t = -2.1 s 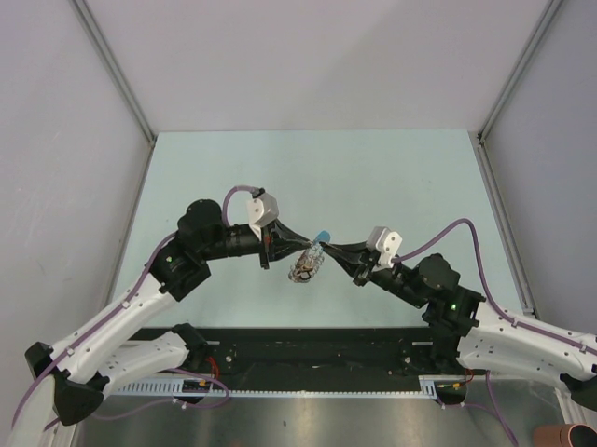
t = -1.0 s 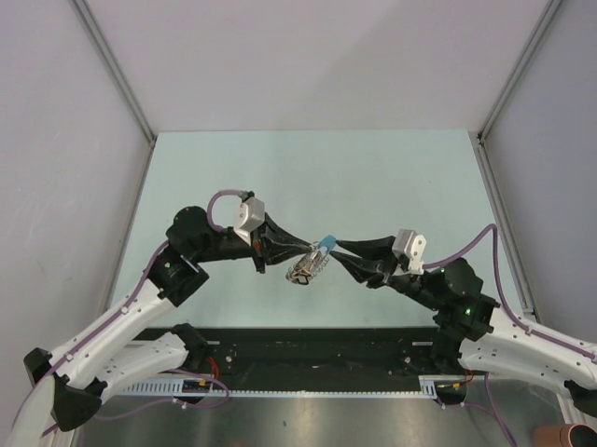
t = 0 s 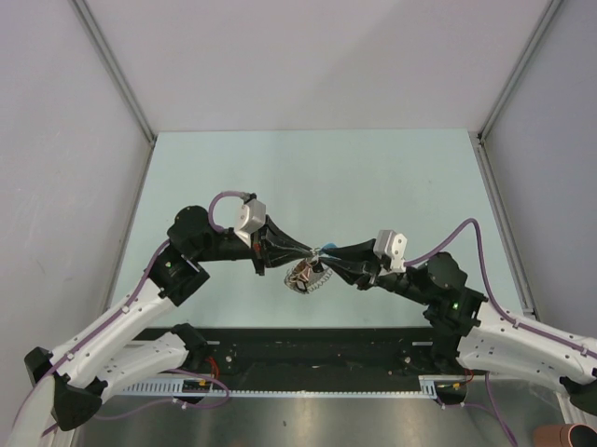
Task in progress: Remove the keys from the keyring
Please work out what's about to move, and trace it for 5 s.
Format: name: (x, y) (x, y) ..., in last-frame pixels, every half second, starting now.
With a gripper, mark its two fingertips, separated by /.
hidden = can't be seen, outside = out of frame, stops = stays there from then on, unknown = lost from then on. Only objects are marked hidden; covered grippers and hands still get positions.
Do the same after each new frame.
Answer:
metal keyring with blue handle: (312, 269) (312, 262) (312, 263) (310, 263) (310, 264) (324, 261) (327, 268) (324, 269) (324, 273) (327, 267) (329, 266)
key with black tag: (301, 283) (312, 283) (311, 284) (312, 283) (312, 283) (322, 279) (324, 284) (318, 286) (319, 289) (327, 286) (322, 283)
key with red tag: (304, 274) (309, 274) (308, 275) (308, 276) (310, 274) (321, 271) (322, 277) (317, 278) (318, 283) (324, 277) (323, 274)
robot's left gripper: (312, 251)/(312, 251) (312, 251)/(312, 251) (312, 251)/(312, 251) (312, 251)/(312, 251) (310, 246)/(311, 252) (308, 234)/(312, 251) (315, 247)/(317, 258) (324, 255)/(324, 262) (324, 261)/(324, 261) (324, 256)/(324, 256) (325, 249)/(325, 249)
robot's right gripper: (319, 257)/(322, 250) (320, 257)/(323, 250) (315, 256)/(317, 250) (311, 256)/(313, 251) (314, 251)/(314, 251) (327, 250)/(327, 250) (331, 255)/(331, 255) (330, 259)/(330, 259) (327, 261)/(327, 261) (331, 260)/(340, 244) (349, 260)/(356, 244)

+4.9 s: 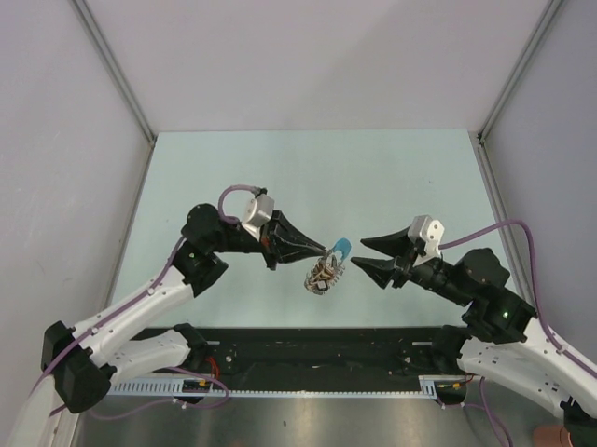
metal keyring with blue handle: (328, 266) (334, 266) (331, 269) (328, 269) (324, 268) (323, 264) (321, 259) (316, 248) stops
key with black tag: (322, 283) (321, 281) (315, 282) (315, 284) (314, 285) (315, 281) (315, 277) (318, 266) (320, 266) (319, 268) (315, 269)
key with red tag: (323, 274) (323, 272) (319, 273) (317, 274) (314, 276) (314, 273) (314, 269) (316, 257) (318, 258) (316, 260) (313, 260)
robot's left gripper: (325, 250)/(325, 250) (328, 247)/(328, 247) (325, 247)/(325, 247) (324, 250)/(324, 250) (324, 250)/(324, 250) (323, 247)/(323, 247) (321, 240)/(321, 240) (317, 231)/(317, 231) (317, 233)/(317, 233) stops
robot's right gripper: (350, 257)/(359, 241) (353, 263)/(359, 247) (345, 261)/(349, 247) (338, 265)/(340, 255) (328, 267)/(330, 258) (325, 264)/(327, 258) (325, 255)/(325, 255) (325, 252)/(325, 252) (326, 257)/(331, 249) (325, 248)/(329, 242) (319, 248)/(322, 243)

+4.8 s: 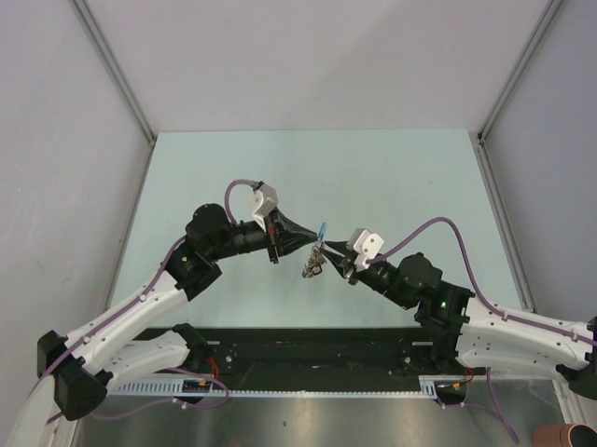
metal keyring with blue handle: (314, 250) (316, 253) (313, 247) (309, 247) (308, 247) (308, 248) (307, 249) (305, 248) stops
robot's left gripper: (317, 236)/(317, 236) (317, 235)/(317, 235) (314, 234)/(314, 234) (310, 232)/(310, 232) (309, 232)/(309, 232) (309, 232)/(309, 232) (308, 231)/(308, 231) (309, 231)/(309, 231) (309, 231)/(309, 231) (307, 230)/(307, 230) (304, 227)/(304, 227)
robot's right gripper: (320, 248)/(324, 243) (316, 247)/(321, 240) (317, 243)/(317, 243) (316, 242)/(316, 242) (313, 246)/(317, 241) (311, 248)/(316, 240) (316, 240)/(318, 238) (310, 243)/(313, 239) (310, 237)/(310, 237) stops

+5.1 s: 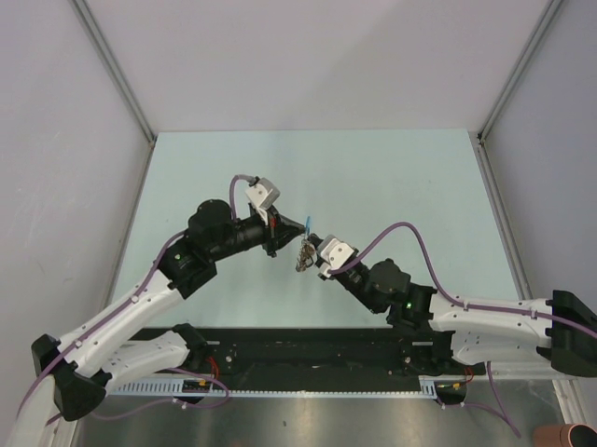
metal keyring with blue handle: (304, 244) (304, 247) (306, 246) (307, 247) (309, 246) (312, 247) (318, 247) (322, 247) (327, 261) (325, 264) (320, 259)
key with black tag: (309, 260) (307, 263) (311, 261) (313, 260) (315, 259) (317, 262) (314, 262) (315, 264) (306, 266) (297, 265) (293, 263)
key with red tag: (307, 252) (306, 254) (310, 253) (311, 252) (313, 252) (315, 253) (315, 253) (313, 257) (313, 263) (309, 262) (305, 259)
robot's left gripper: (304, 227)/(304, 227) (305, 229)/(305, 229) (306, 228)/(306, 228) (308, 230)/(308, 230) (310, 231)/(310, 231) (309, 230)/(312, 234) (307, 225)/(312, 235) (313, 226)/(316, 239) (320, 245)/(320, 247) (317, 244)/(317, 244) (308, 241)/(308, 241)
robot's right gripper: (310, 235)/(310, 235) (312, 233)/(312, 233) (314, 231)/(314, 231) (313, 232)/(313, 232) (316, 231)/(316, 231) (322, 232)/(322, 232) (329, 231)/(329, 231) (328, 236)/(328, 236) (324, 245)/(324, 245) (323, 249)/(323, 249) (316, 248)/(316, 248)

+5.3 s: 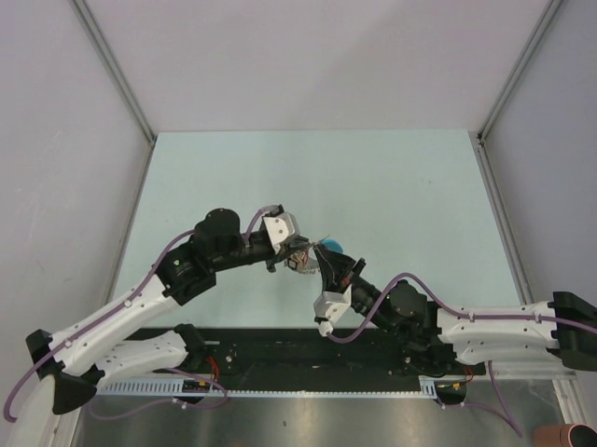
metal keyring with blue handle: (316, 256) (315, 255) (314, 257) (313, 265) (319, 273) (325, 266) (334, 268) (329, 273) (337, 262) stops
key with black tag: (292, 262) (295, 260) (296, 262) (298, 264) (305, 262) (308, 265) (317, 259) (336, 255) (342, 247) stops
key with red tag: (302, 258) (306, 255) (307, 256) (307, 263) (311, 268) (313, 268) (322, 263) (317, 265) (321, 254) (321, 251) (326, 248)
robot's left gripper: (308, 241)/(308, 241) (309, 239)/(309, 239) (312, 243)/(312, 243) (307, 237)/(314, 256) (281, 227)/(295, 253) (280, 240)/(294, 264) (300, 254)/(309, 276) (312, 244)/(320, 265) (318, 245)/(325, 266) (326, 244)/(331, 258) (332, 241)/(337, 253)
robot's right gripper: (315, 247)/(315, 247) (315, 241)/(315, 241) (315, 244)/(315, 244) (311, 247)/(311, 247) (320, 248)/(320, 248) (324, 249)/(324, 249) (334, 244)/(334, 244) (333, 242)/(333, 242) (334, 235)/(334, 235) stops

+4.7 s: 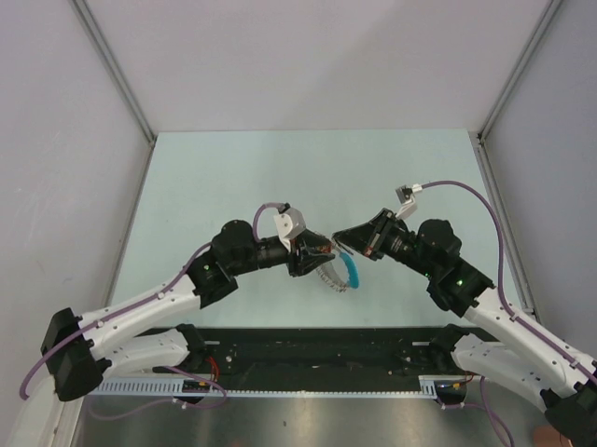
metal keyring with blue handle: (337, 266) (337, 265) (337, 264) (339, 261) (341, 264) (340, 263) (336, 261) (339, 261) (344, 254) (344, 255) (345, 260)
key with red tag: (324, 250) (329, 246) (326, 250) (324, 259) (323, 260) (321, 260) (321, 262) (323, 263) (325, 252) (327, 252) (329, 257)
robot's left gripper: (329, 242)/(335, 255) (333, 240)/(338, 251) (321, 236)/(329, 252) (324, 236)/(331, 249) (333, 244)/(335, 249) (333, 246)/(333, 246) (331, 249)/(331, 249) (333, 250)/(333, 250) (335, 255)/(336, 261) (325, 236)/(329, 249) (335, 238)/(338, 245)

